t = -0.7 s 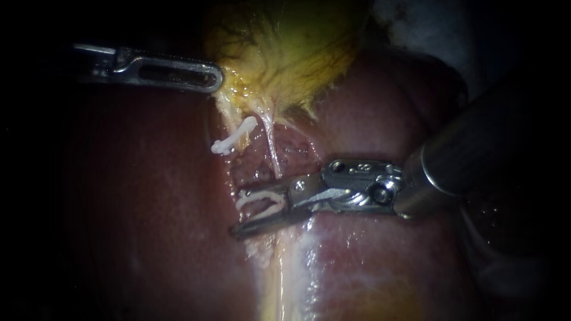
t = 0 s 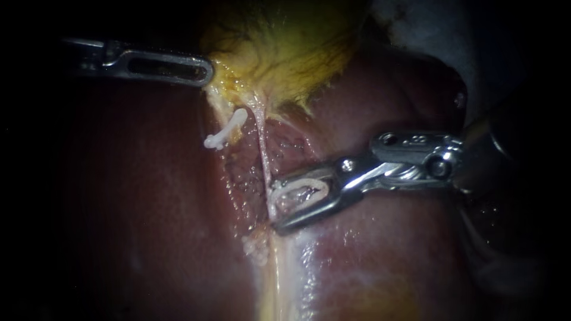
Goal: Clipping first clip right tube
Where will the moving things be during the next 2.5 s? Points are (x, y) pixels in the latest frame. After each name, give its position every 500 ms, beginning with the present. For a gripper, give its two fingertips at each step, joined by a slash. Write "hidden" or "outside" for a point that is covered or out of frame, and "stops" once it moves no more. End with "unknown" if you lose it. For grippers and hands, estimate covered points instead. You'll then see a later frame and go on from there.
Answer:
white surgical clip: (300, 197) (302, 208) (282, 208) (270, 233) stops
right gripper (clip applier): (271, 185)/(275, 230) (274, 193)/(282, 238) (254, 198)/(265, 239) (236, 225)/(261, 268) (235, 238)/(247, 263) (235, 242)/(242, 258)

